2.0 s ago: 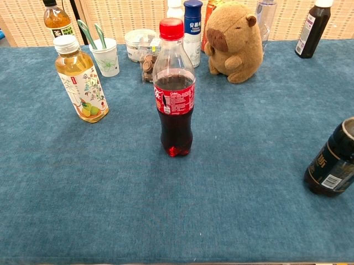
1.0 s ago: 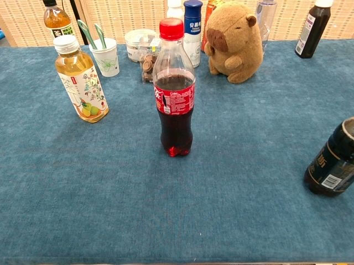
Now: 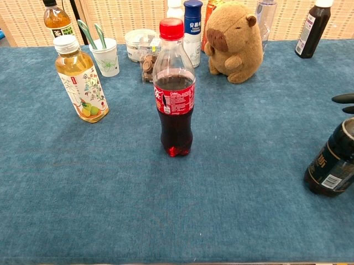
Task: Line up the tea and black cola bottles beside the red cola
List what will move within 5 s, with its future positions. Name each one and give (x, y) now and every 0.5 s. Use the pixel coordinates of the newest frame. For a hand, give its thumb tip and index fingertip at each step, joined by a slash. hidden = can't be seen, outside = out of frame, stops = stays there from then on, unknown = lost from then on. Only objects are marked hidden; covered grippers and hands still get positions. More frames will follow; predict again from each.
black cola bottle with black cap: (340, 155) (337, 148) (314, 125) (265, 111) (232, 116) (221, 112) (213, 110) (216, 110) stops
right robot hand: (353, 174)/(332, 99) (345, 177)/(324, 117) (313, 152)/(306, 107) (260, 135)/(256, 98) (227, 137)/(225, 98) (217, 133)/(216, 94) (209, 131)/(208, 93) (211, 132)/(210, 93) (215, 135)/(213, 83) (233, 139)/(226, 68) (330, 126)/(299, 50)

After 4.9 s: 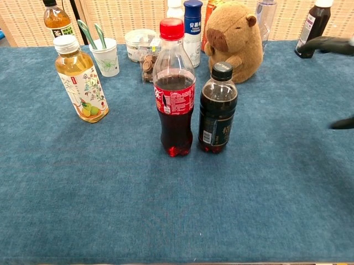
yellow tea bottle with white cap: (81, 81) (81, 81) (81, 81) (81, 81) (82, 81) (75, 74) (103, 98) (113, 104) (124, 111) (124, 114) (121, 115)
left robot hand: outside outside (8, 98)/(11, 38) (59, 96)/(58, 44) (88, 91)/(84, 54) (88, 83)/(82, 52) (113, 114)/(121, 81) (125, 119)/(131, 87) (136, 126)/(138, 89) (133, 129)/(145, 73) (101, 120)/(112, 47)

